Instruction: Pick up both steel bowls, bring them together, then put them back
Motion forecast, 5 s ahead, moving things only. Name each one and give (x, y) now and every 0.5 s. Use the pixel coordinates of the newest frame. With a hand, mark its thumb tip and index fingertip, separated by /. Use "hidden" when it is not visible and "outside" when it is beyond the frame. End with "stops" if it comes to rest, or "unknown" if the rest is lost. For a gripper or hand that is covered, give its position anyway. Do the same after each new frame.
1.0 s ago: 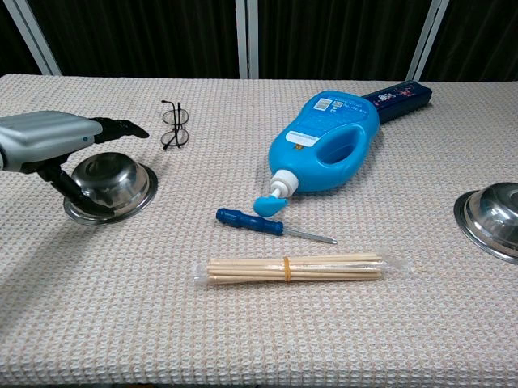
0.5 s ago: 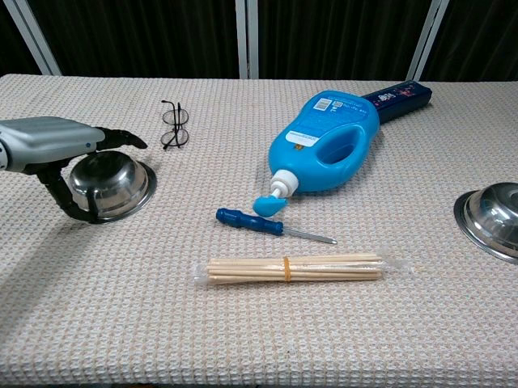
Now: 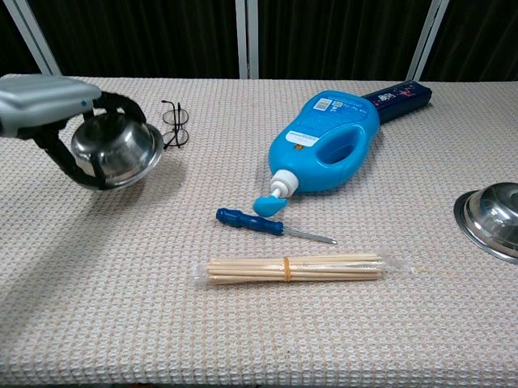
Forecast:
steel bowl: (117, 151) (31, 24) (36, 29) (44, 35) (44, 33) (81, 12) hidden hidden hidden hidden hidden
steel bowl: (500, 221) (500, 221) (500, 221) (500, 221) (507, 228) (498, 71) hidden hidden hidden hidden hidden
left robot hand: (104, 186)/(143, 122) (37, 61)/(40, 0) (44, 66)/(49, 0) (52, 74)/(59, 0) (51, 72)/(58, 0) outside outside outside outside outside outside
right robot hand: outside outside (516, 238)/(482, 162) (516, 251)/(477, 181) (516, 259)/(489, 192) outside outside outside outside outside outside

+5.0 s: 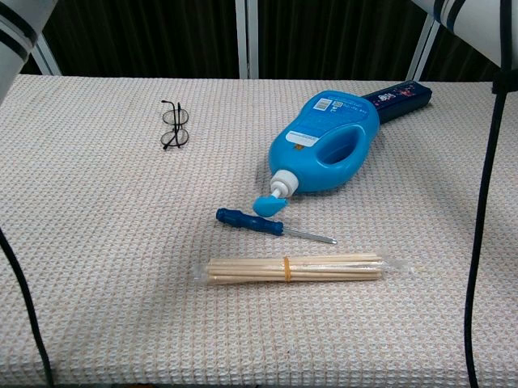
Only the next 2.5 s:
steel bowl: hidden hidden (30, 145) (40, 158) (50, 170) (57, 179)
steel bowl: hidden hidden (503, 100) (498, 136) (493, 172) (489, 200)

